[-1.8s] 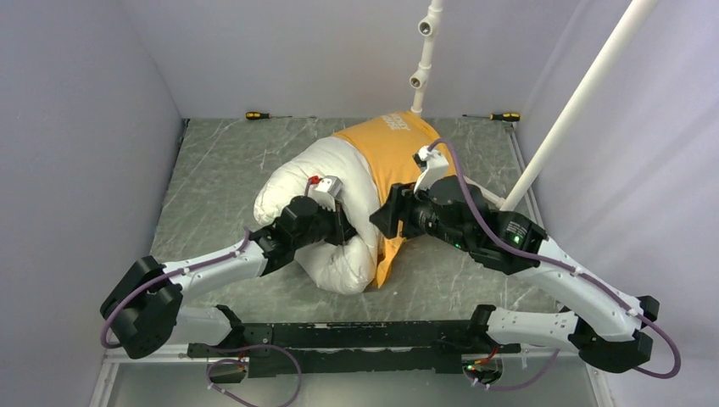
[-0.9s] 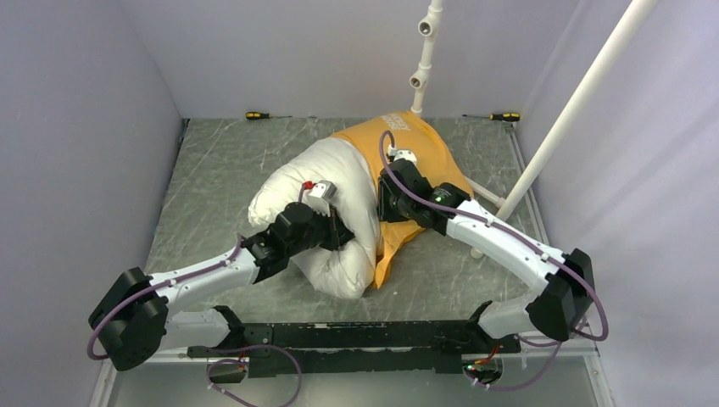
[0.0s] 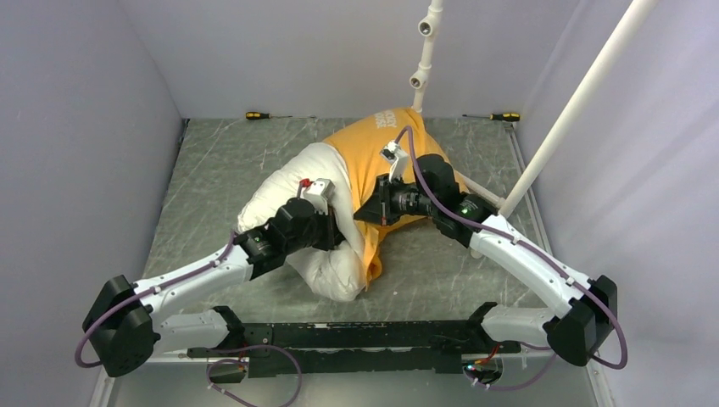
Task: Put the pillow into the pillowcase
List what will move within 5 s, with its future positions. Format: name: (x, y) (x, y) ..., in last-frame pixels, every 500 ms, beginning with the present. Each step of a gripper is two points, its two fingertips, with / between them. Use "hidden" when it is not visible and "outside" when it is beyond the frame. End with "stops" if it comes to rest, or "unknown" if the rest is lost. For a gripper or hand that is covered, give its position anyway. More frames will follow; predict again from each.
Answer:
white pillow: (340, 202) (344, 205) (345, 208) (346, 209) (346, 209) (339, 210) (328, 212) (317, 220) (306, 228) stops
orange pillowcase: (393, 174) (402, 178) (410, 189) (410, 189) (410, 189) (398, 181) (380, 167) (360, 161) (341, 155) stops
robot's left gripper: (347, 234)/(347, 234) (352, 238)/(352, 239) (354, 242)/(354, 242) (357, 244)/(357, 244) (357, 244)/(357, 244) (356, 244)/(356, 244) (346, 247)/(346, 247) (333, 247)/(333, 247) (312, 214)/(335, 218) (260, 214)/(291, 205) (292, 194)/(292, 194)
robot's right gripper: (353, 216)/(353, 216) (345, 227)/(362, 220) (352, 148)/(369, 147) (361, 172)/(380, 171) (377, 165)/(395, 164) (377, 170)/(377, 170) (339, 174)/(340, 174) (313, 188)/(314, 188) (319, 194)/(319, 193) (319, 192)/(319, 192) (306, 187)/(307, 187)

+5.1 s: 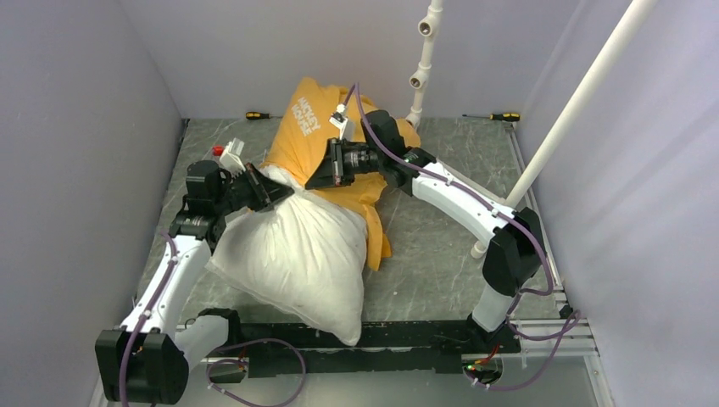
white pillow: (306, 229) (328, 237) (326, 244) (327, 244) (327, 244) (312, 239) (286, 231) (260, 222) (269, 222) (287, 217) (317, 202)
orange pillowcase: (340, 155) (393, 213) (402, 226) (405, 225) (407, 225) (378, 208) (325, 178) (271, 148) (292, 145) (327, 152) (379, 165)
robot's left gripper: (293, 190)/(293, 190) (304, 190)/(304, 190) (312, 212)/(312, 212) (317, 215)/(317, 215) (318, 215)/(318, 215) (318, 214)/(318, 214) (304, 199)/(304, 199) (273, 195)/(273, 195) (278, 203)/(278, 203) (296, 192)/(296, 192) (320, 180)/(320, 180)
robot's right gripper: (304, 187)/(305, 187) (302, 228)/(316, 224) (309, 169)/(335, 164) (320, 183)/(341, 178) (334, 179)/(354, 174) (327, 175)/(328, 175) (265, 175)/(266, 175) (236, 192)/(237, 192) (278, 202)/(279, 202) (289, 200)/(290, 200) (304, 183)/(304, 183)

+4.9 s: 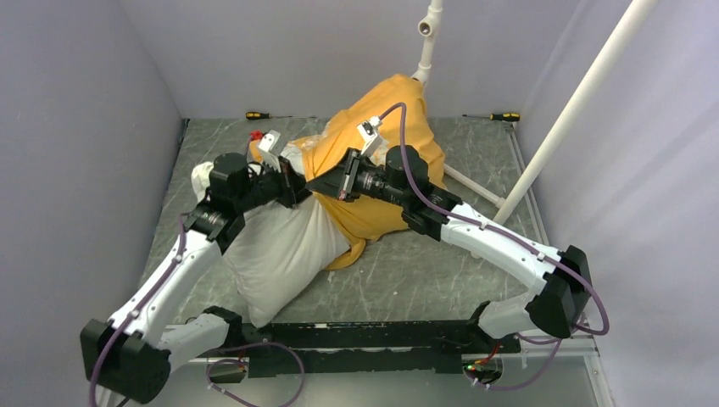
white pillow: (316, 203) (325, 197) (327, 193) (317, 201) (298, 217) (280, 234) (273, 238) (276, 232) (275, 231) (285, 204) (306, 199)
orange pillowcase: (376, 163) (390, 172) (395, 175) (383, 176) (363, 180) (343, 184) (324, 182) (324, 177) (324, 177) (348, 174) (380, 192)
robot's left gripper: (318, 183)/(318, 183) (317, 169)/(325, 173) (265, 156)/(294, 160) (297, 210)/(315, 205) (347, 179)/(347, 179) (314, 188)/(314, 188) (300, 206)/(300, 206) (299, 199)/(299, 199) (298, 198)/(298, 198) (303, 178)/(303, 178) (312, 162)/(313, 162)
robot's right gripper: (306, 186)/(306, 186) (305, 171)/(305, 171) (313, 163)/(313, 163) (313, 164)/(314, 164) (303, 146)/(303, 146) (253, 160)/(253, 160) (265, 186)/(285, 192) (352, 246)/(379, 250) (331, 259)/(352, 264) (334, 252)/(335, 252) (320, 251)/(320, 251)

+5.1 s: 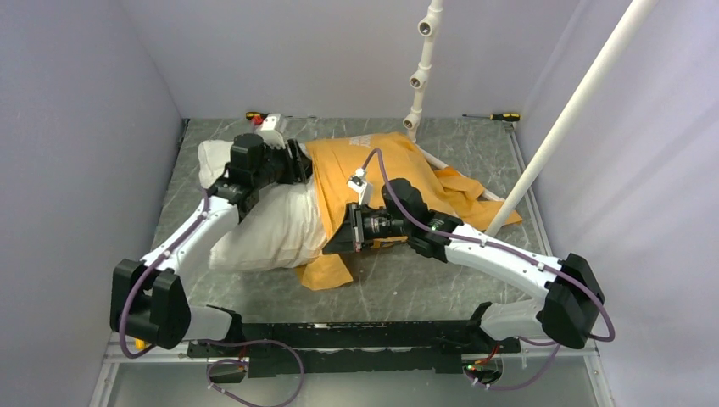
white pillow: (310, 199) (299, 210) (297, 211) (346, 196) (354, 224) (322, 223) (315, 220) (310, 217) (309, 211) (314, 198) (338, 196)
orange pillowcase: (385, 196) (383, 195) (385, 195) (416, 200) (390, 256) (361, 259) (360, 242) (361, 224) (360, 200) (353, 166) (387, 178)
robot's left gripper: (304, 166)/(318, 166) (221, 215)/(256, 204) (199, 241)/(220, 215) (306, 204)/(306, 204) (304, 189)/(304, 189) (259, 183)/(259, 183) (253, 179)/(253, 179) (270, 173)/(270, 173) (225, 200)/(225, 200) (263, 203)/(263, 203) (290, 200)/(290, 200)
robot's right gripper: (324, 249)/(324, 249) (331, 242)/(332, 242) (332, 245)/(332, 245) (314, 234)/(315, 235) (274, 232)/(274, 233) (259, 205)/(260, 206) (260, 191)/(261, 192) (270, 170)/(270, 170) (289, 123)/(289, 124) (271, 162)/(271, 162) (328, 248)/(329, 249)

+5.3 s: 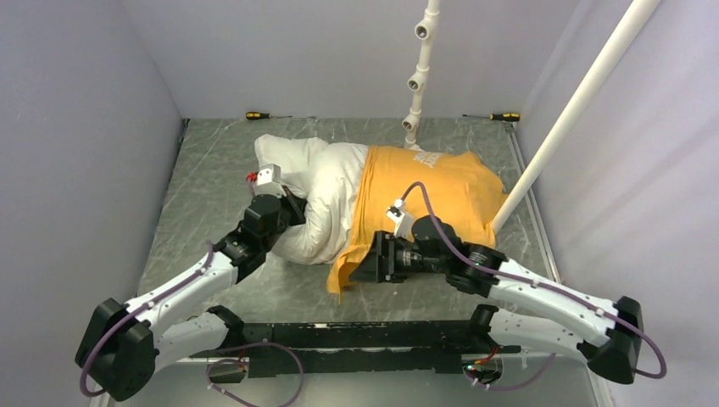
white pillow: (358, 199) (358, 202) (358, 208) (358, 208) (358, 209) (351, 207) (338, 206) (332, 217) (324, 219) (322, 221) (331, 225)
orange pillowcase: (424, 207) (419, 215) (423, 218) (424, 219) (423, 220) (417, 203) (396, 164) (368, 150) (367, 150) (368, 150) (383, 162)
robot's left gripper: (310, 203)/(310, 203) (310, 208)/(310, 208) (310, 217)/(310, 217) (311, 218)/(311, 218) (310, 218)/(310, 218) (309, 225)/(309, 225) (317, 233)/(317, 233) (264, 233)/(300, 231) (231, 217)/(267, 207) (293, 198)/(293, 198) (311, 195)/(311, 195)
robot's right gripper: (350, 275)/(364, 275) (352, 208)/(380, 204) (371, 171)/(387, 173) (362, 168)/(376, 169) (371, 169)/(372, 169) (345, 166)/(345, 166) (297, 184)/(298, 184) (318, 190)/(318, 190) (316, 191)/(317, 191) (306, 190)/(306, 190) (288, 200)/(288, 200)

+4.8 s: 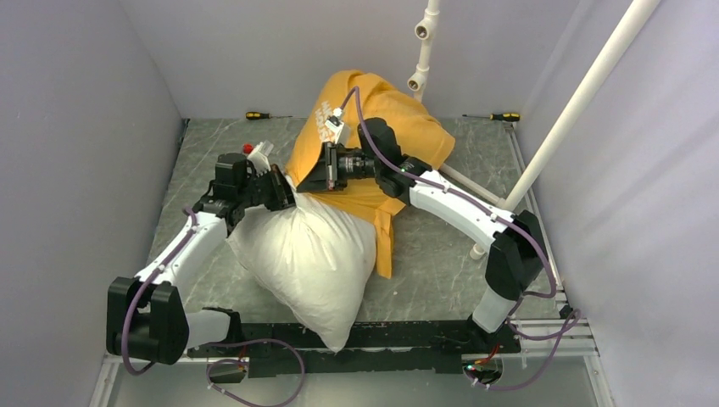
white pillow: (326, 223) (341, 232) (350, 235) (355, 236) (355, 236) (356, 236) (319, 230) (304, 225) stops
orange pillowcase: (371, 152) (411, 185) (422, 194) (426, 196) (427, 195) (427, 193) (370, 169) (337, 151) stops
robot's left gripper: (309, 198)/(309, 198) (312, 192)/(312, 192) (323, 203)/(323, 203) (329, 203)/(329, 203) (332, 205)/(332, 205) (338, 205)/(338, 205) (306, 195)/(306, 195) (304, 204)/(304, 204) (311, 206)/(311, 206) (315, 208)/(315, 208) (317, 210)/(317, 210)
robot's right gripper: (295, 190)/(296, 190) (301, 233)/(315, 229) (316, 184)/(339, 179) (323, 149)/(343, 146) (351, 168)/(352, 168) (345, 161)/(345, 161) (305, 157)/(306, 157) (317, 181)/(318, 181) (325, 182)/(348, 173) (306, 179)/(320, 172) (325, 162)/(346, 155)

